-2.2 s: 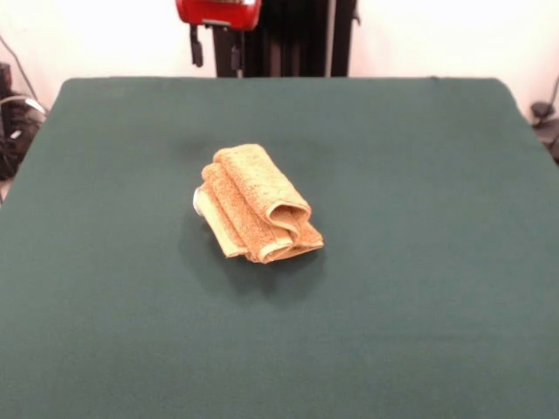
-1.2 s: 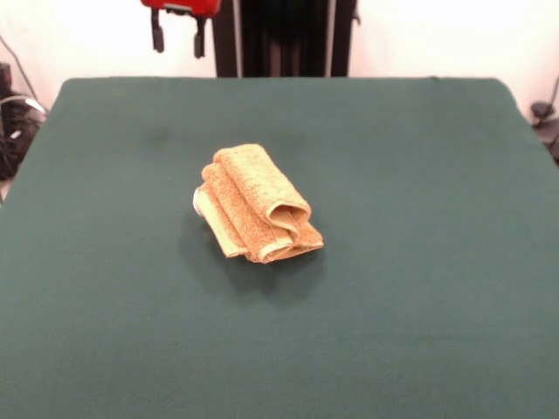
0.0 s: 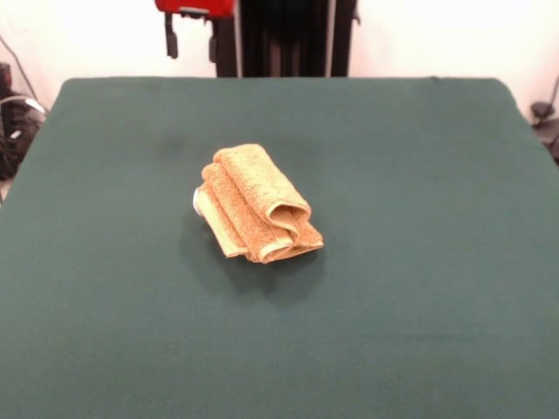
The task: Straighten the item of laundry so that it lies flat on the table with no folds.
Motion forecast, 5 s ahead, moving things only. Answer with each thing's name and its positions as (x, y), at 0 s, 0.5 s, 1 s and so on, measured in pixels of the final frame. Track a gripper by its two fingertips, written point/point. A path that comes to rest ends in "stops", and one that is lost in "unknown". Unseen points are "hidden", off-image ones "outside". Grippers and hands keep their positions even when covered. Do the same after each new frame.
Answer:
gripper: (217, 60)/(187, 57) (238, 50)/(208, 49) (252, 71)/(219, 72) (269, 117)/(236, 120) (281, 135)/(247, 138) (282, 142)/(248, 145) (271, 153)/(235, 156) (269, 167)/(232, 169) (267, 170)/(230, 173) (268, 171)/(231, 174) (275, 177)/(239, 180)

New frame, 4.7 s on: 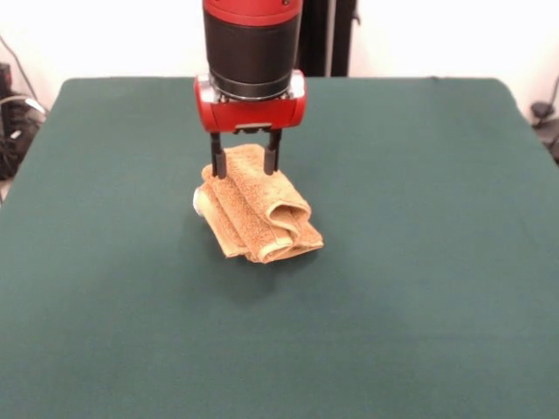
gripper: (269, 172)/(232, 175) (279, 179)/(243, 182) (279, 180)/(244, 183) (278, 182)/(242, 185) (277, 183)/(242, 186) (277, 184)/(241, 187) (260, 186)/(260, 186) (266, 186)/(266, 186) (271, 187)/(271, 187) stops

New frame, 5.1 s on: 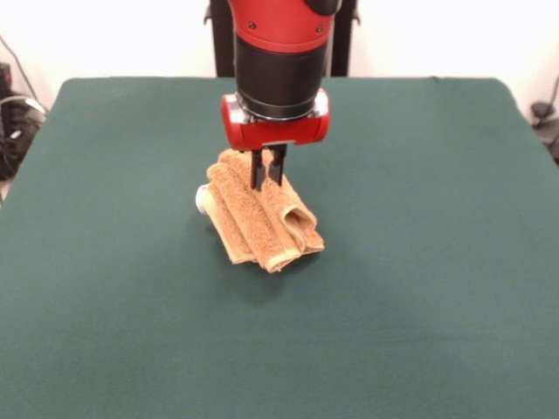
orange towel: (259, 210) (259, 209) (263, 206) (266, 205) (266, 205) (266, 202) (266, 195) (267, 191) (267, 182) (267, 164) (263, 151)
gripper: (271, 187)/(271, 187) (271, 183)/(271, 183) (274, 171)/(274, 171) (279, 168)/(279, 168) (279, 169)/(279, 169) (278, 157)/(278, 157) (275, 138)/(275, 138) (277, 133)/(277, 133) (276, 118)/(276, 118) (272, 94)/(272, 94) (265, 82)/(265, 82)

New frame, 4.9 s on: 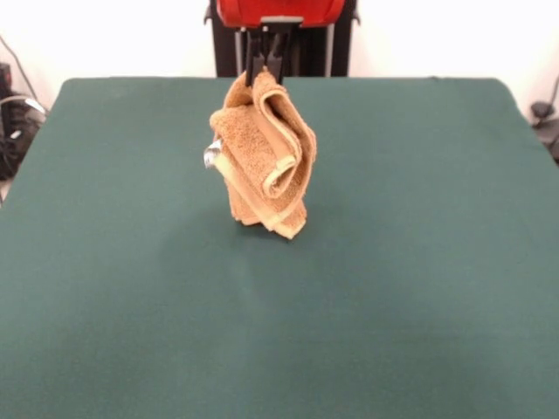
orange towel: (264, 154) (259, 139) (257, 126) (258, 113) (256, 104) (253, 101) (246, 105) (217, 140) (204, 174) (202, 194) (210, 216)
gripper: (267, 85)/(267, 85) (261, 71)/(261, 71) (261, 58)/(261, 58) (261, 43)/(261, 43) (259, 32)/(259, 32) (255, 27)/(255, 27) (244, 30)/(244, 30) (215, 60)/(215, 60) (196, 93)/(196, 93) (195, 110)/(195, 110) (216, 145)/(216, 145)

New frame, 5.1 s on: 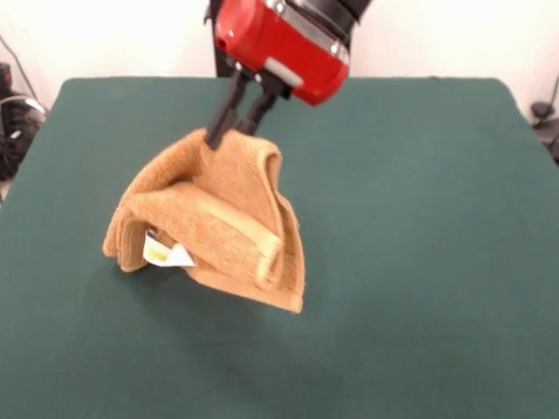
orange towel: (212, 221) (204, 231) (190, 226) (194, 219) (204, 213) (213, 211) (229, 213) (263, 231) (279, 259) (292, 277) (294, 280)
gripper: (225, 157)/(225, 157) (239, 194)/(239, 194) (227, 191)/(227, 191) (239, 185)/(239, 185) (259, 186)/(259, 186) (272, 188)/(272, 188) (282, 187)/(282, 187) (314, 188)/(314, 188) (346, 199)/(346, 199) (378, 219)/(343, 207) (382, 226)/(344, 213)

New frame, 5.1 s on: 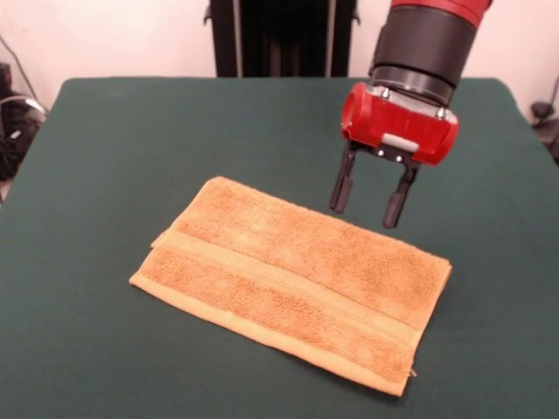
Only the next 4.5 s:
gripper: (382, 225)/(344, 213) (373, 226)/(329, 214) (304, 216)/(259, 203) (284, 217)/(239, 209) (312, 214)/(266, 214) (345, 208)/(301, 212) (340, 200)/(299, 208) (347, 196)/(311, 210) (350, 196)/(319, 214) (338, 187)/(310, 208)

